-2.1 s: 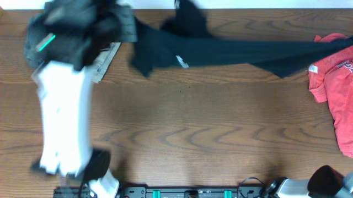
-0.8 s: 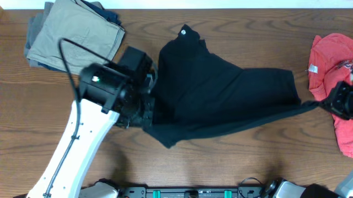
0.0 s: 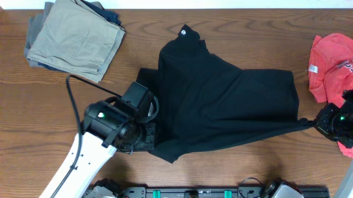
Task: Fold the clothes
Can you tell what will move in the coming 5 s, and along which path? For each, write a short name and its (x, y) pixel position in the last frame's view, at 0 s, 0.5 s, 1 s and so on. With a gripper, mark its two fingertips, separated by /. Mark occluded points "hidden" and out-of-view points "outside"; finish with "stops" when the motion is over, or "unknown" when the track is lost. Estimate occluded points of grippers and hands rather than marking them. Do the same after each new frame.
black shirt: (211, 103) (212, 101) (214, 96) (214, 95) (214, 95) (213, 95) (213, 95) (213, 95) (203, 98) (190, 101) (188, 102)
robot's left gripper: (149, 144)/(149, 144) (154, 121)/(155, 121) (151, 103)/(152, 103) (157, 94)/(158, 94) (151, 87)/(151, 87) (134, 89)/(154, 87) (131, 100)/(154, 97) (138, 110)/(151, 108) (116, 122)/(125, 119) (107, 118)/(115, 114) (109, 115)/(118, 111)
robot's right gripper: (317, 125)/(317, 125) (312, 126)/(312, 126) (307, 122)/(307, 122) (314, 109)/(314, 109) (303, 111)/(303, 111) (294, 100)/(313, 118) (287, 110)/(301, 122) (279, 127)/(281, 128) (278, 129)/(280, 131) (272, 126)/(275, 128) (270, 128)/(270, 128)

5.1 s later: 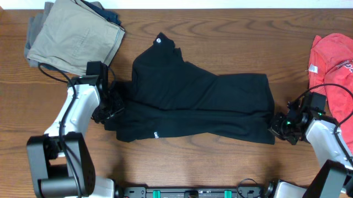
black shirt: (188, 102) (188, 102) (188, 102) (188, 102) (191, 103) (197, 105) (199, 106) stops
robot's left gripper: (110, 116)/(119, 112) (112, 119)/(120, 115) (107, 124)/(115, 120) (110, 117)/(118, 114) (111, 117)/(119, 114) (112, 120)/(119, 116) (132, 124)/(145, 121) (145, 130)/(164, 122) (149, 131)/(166, 119) (156, 124)/(163, 120) (157, 130)/(168, 123)
robot's right gripper: (270, 129)/(270, 129) (271, 132)/(271, 132) (289, 133)/(289, 133) (274, 125)/(274, 125) (266, 134)/(266, 134) (288, 138)/(288, 138) (279, 116)/(286, 123) (271, 114)/(283, 124) stops

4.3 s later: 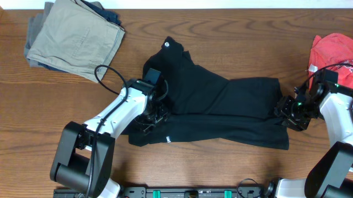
robot's left gripper: (152, 129)/(165, 120) (156, 127)/(163, 122) (159, 129)/(170, 122) (166, 122)/(167, 122) (169, 112)/(169, 112) (171, 107)/(172, 106) (148, 112)/(165, 106) (112, 104)/(134, 99) (124, 105)/(143, 103) (125, 111)/(144, 109) (128, 113)/(143, 111)

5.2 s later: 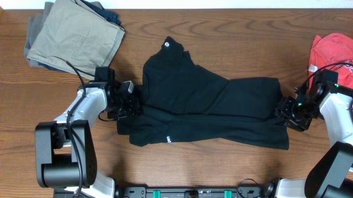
robot's left gripper: (130, 112)/(141, 111) (132, 108)/(138, 108) (135, 108)/(135, 108) (140, 92)/(140, 92) (132, 88)/(149, 80) (146, 117)/(162, 106) (160, 121)/(177, 114) (167, 114)/(171, 112) (173, 100)/(173, 100) (173, 92)/(179, 89) (177, 88)/(185, 85)
robot's right gripper: (272, 114)/(284, 124) (271, 114)/(285, 124) (271, 114)/(285, 124) (271, 114)/(285, 124) (271, 114)/(285, 124) (271, 114)/(284, 124) (271, 115)/(284, 124) (266, 123)/(280, 133) (265, 124)/(279, 134) stops

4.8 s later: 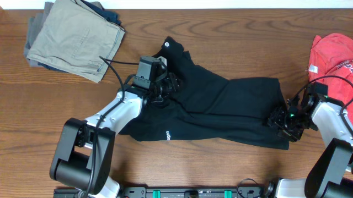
robot's left gripper: (176, 84)/(184, 82) (170, 92)/(178, 88) (162, 112)/(171, 105) (166, 102)/(174, 95) (165, 97)/(174, 91) (164, 88)/(175, 84) (154, 95)/(166, 91) (161, 104)/(172, 98) (159, 99)/(170, 94) (157, 92)/(170, 87) (141, 96)/(160, 92)

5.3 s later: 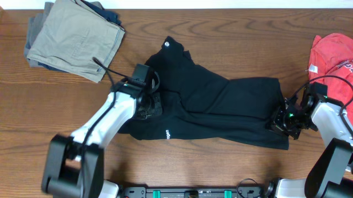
black shirt: (200, 105) (192, 108) (184, 111) stops
robot's left gripper: (153, 111)/(162, 109) (141, 124)/(141, 124) (119, 128)/(119, 127) (114, 123)/(119, 120) (115, 122)/(128, 115) stops
robot's right gripper: (267, 127)/(270, 129) (258, 130)/(260, 131) (256, 134)/(260, 137) (245, 131)/(253, 136) (232, 133)/(234, 133) (232, 132)/(232, 132) (231, 118)/(231, 118) (238, 110)/(238, 110) (239, 123)/(242, 124) (234, 123)/(238, 125) (250, 123)/(256, 125)

